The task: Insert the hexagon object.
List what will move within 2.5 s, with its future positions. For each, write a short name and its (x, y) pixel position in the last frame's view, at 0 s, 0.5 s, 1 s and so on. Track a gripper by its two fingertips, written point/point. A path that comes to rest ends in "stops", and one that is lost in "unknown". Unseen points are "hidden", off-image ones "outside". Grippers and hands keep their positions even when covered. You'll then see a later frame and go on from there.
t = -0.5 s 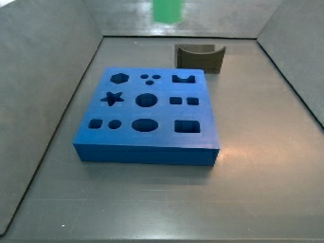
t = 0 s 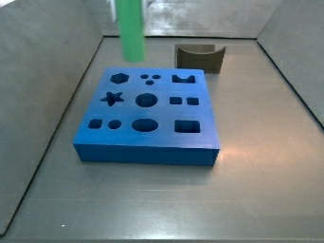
green hexagonal peg: (131, 26) (114, 50) (115, 58) (115, 64) (115, 73) (114, 79)
robot gripper: (114, 22)/(144, 21) (100, 47)/(124, 47) (102, 55)/(124, 55) (103, 60)/(125, 61) (103, 70)/(124, 71) (103, 77)/(124, 77)

